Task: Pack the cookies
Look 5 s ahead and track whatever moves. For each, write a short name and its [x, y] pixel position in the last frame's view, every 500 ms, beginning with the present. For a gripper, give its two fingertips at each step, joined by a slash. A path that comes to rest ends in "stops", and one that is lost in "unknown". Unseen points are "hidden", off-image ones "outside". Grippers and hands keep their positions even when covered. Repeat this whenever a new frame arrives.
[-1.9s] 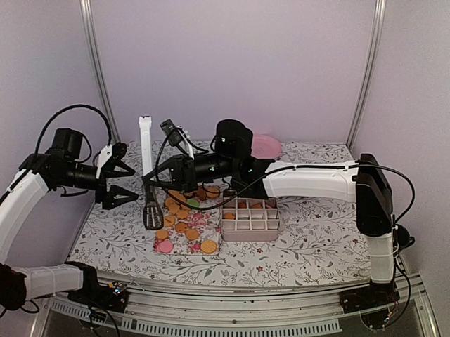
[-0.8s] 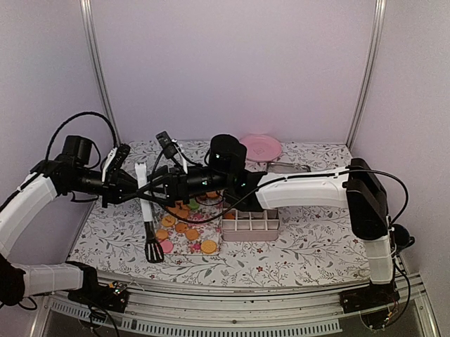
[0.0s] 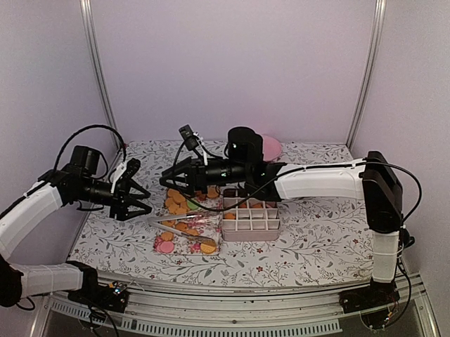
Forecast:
white-handled metal tongs: [183, 227] [183, 227] [183, 227] [183, 227] [183, 227] [183, 227] [179, 229] [172, 217] [162, 162] [147, 138] [143, 131]
robot's left gripper: [150, 195]/[151, 210] [136, 195]/[141, 209] [132, 194]/[138, 207] [133, 195]/[138, 208] [132, 193]/[138, 206] [132, 190]/[138, 204] [131, 189]/[137, 203] [131, 185]/[137, 199] [116, 150]/[122, 166] [135, 159]/[138, 174] [138, 153]/[139, 158]
robot's right gripper: [161, 181]/[165, 175] [178, 188]/[184, 178] [195, 225]/[197, 217] [198, 223]/[199, 214] [192, 218]/[196, 206] [203, 240]/[206, 231] [205, 242]/[205, 242] [203, 237]/[204, 237] [188, 191]/[188, 190] [171, 176]/[171, 176] [166, 173]/[166, 173]

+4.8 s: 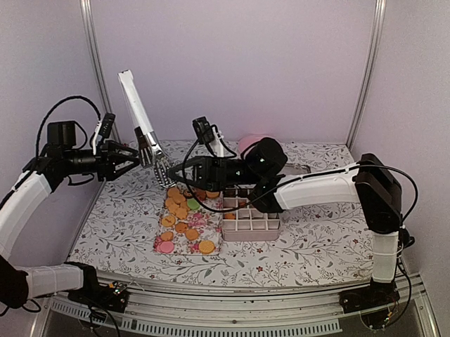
white-handled metal tongs: [145, 131] [139, 132] [136, 143] [136, 167] [151, 198] [155, 203] [157, 208] [157, 209] [162, 210] [176, 213] [177, 203]
robot's left gripper: [137, 153]/[139, 161] [139, 153]/[139, 159] [141, 151]/[141, 151] [142, 176]/[142, 176] [152, 203]/[152, 203] [152, 207]/[152, 208] [151, 213]/[151, 214] [150, 217]/[150, 217] [152, 209]/[151, 218] [141, 187]/[145, 207] [122, 176]/[130, 194]
robot's right gripper: [168, 174]/[168, 174] [160, 179]/[160, 179] [152, 172]/[151, 172] [172, 182]/[171, 174] [176, 190]/[174, 167] [161, 195]/[161, 177] [159, 196]/[159, 184] [161, 202]/[161, 190] [160, 201]/[162, 194] [176, 208]/[179, 202] [177, 197]/[181, 190]

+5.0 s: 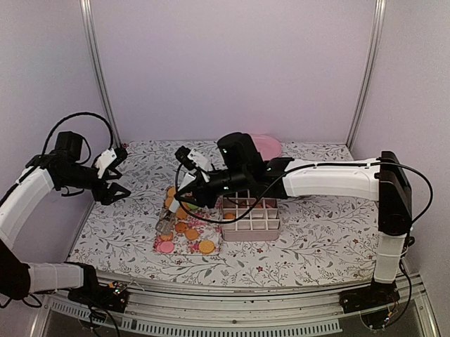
white-handled metal tongs: [176, 202] [175, 202] [173, 206] [174, 209] [192, 194] [214, 174] [249, 182] [252, 186] [254, 191] [256, 191] [254, 181]
small round orange cookie: [167, 237] [167, 237] [167, 237] [167, 237] [180, 219] [196, 195] [233, 204] [237, 209] [241, 214] stops
robot's right gripper: [176, 197]/[180, 190] [170, 203]/[175, 194] [169, 208]/[174, 198] [171, 210]/[176, 203] [175, 204]/[179, 198] [212, 169]/[217, 162] [246, 180]/[252, 174] [251, 184]/[257, 178] [253, 188]/[261, 180] [253, 184]/[260, 178] [251, 175]/[257, 170]

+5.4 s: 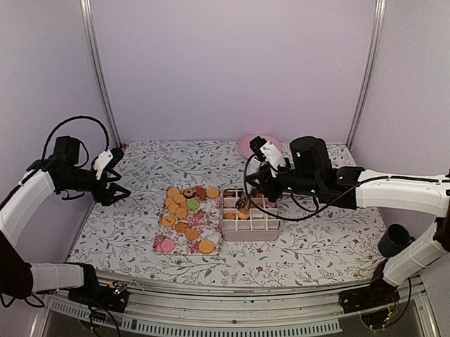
white-handled metal tongs: [250, 181] [253, 181] [253, 181] [249, 184] [251, 185] [240, 186] [200, 192] [174, 207] [181, 210] [191, 207] [194, 194]
round orange cookie: [192, 234] [192, 234] [192, 234] [192, 234] [192, 234] [192, 234] [192, 234] [192, 234] [192, 234] [192, 231] [191, 220]
robot's right gripper: [247, 178]/[253, 173] [250, 178]/[255, 173] [250, 175]/[256, 169] [246, 176]/[251, 170] [249, 181]/[254, 175] [251, 176]/[255, 171] [184, 193]/[190, 184] [164, 204]/[169, 195] [181, 205]/[187, 196] [185, 203]/[190, 197] [190, 189]/[195, 183]

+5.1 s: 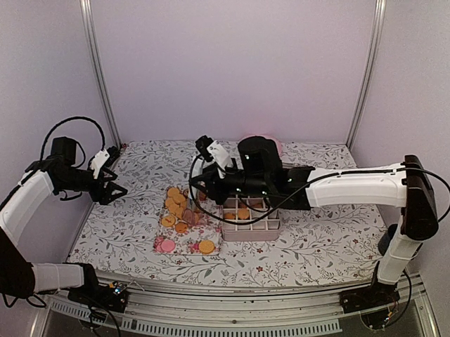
white-handled metal tongs: [195, 191] [224, 184] [256, 185] [261, 186] [249, 179] [219, 186] [182, 202] [180, 204] [178, 205] [192, 194] [240, 177]
round orange cookie: [191, 217] [218, 209] [250, 210] [257, 217] [257, 218] [257, 219] [257, 219] [257, 219] hidden hidden [257, 219]
dark orange cookie: [181, 227] [181, 227] [181, 227] [181, 227] [181, 227] [181, 227] [181, 227] [181, 227] [181, 227] [192, 216] [233, 200]
robot's right gripper: [192, 180]/[198, 174] [253, 165]/[260, 160] [262, 173]/[268, 168] [263, 178]/[271, 172] [259, 173]/[267, 167] [199, 179]/[206, 172] [180, 193]/[186, 186] [175, 195]/[182, 189] [171, 198]/[177, 192] [177, 185]/[183, 179] [259, 168]/[266, 163]

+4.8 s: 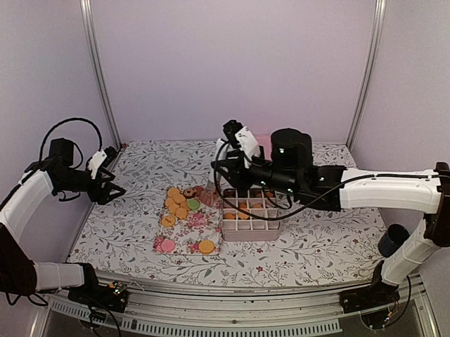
white-handled metal tongs: [215, 175] [269, 180] [279, 187] [279, 191] [278, 191] [277, 192] [277, 192] [278, 192] [269, 192] [257, 192] [249, 189]
dark orange cookie: [209, 198] [261, 202] [270, 209] [271, 213] stops
robot's right gripper: [214, 163]/[221, 157] [277, 171]/[285, 166] [278, 179]/[286, 174] [277, 180]/[286, 175] [278, 179]/[285, 174] [275, 179]/[281, 174] [274, 183]/[282, 177] [274, 183]/[281, 178] [276, 178]/[283, 172] [265, 169]/[273, 164] [247, 180]/[255, 173]

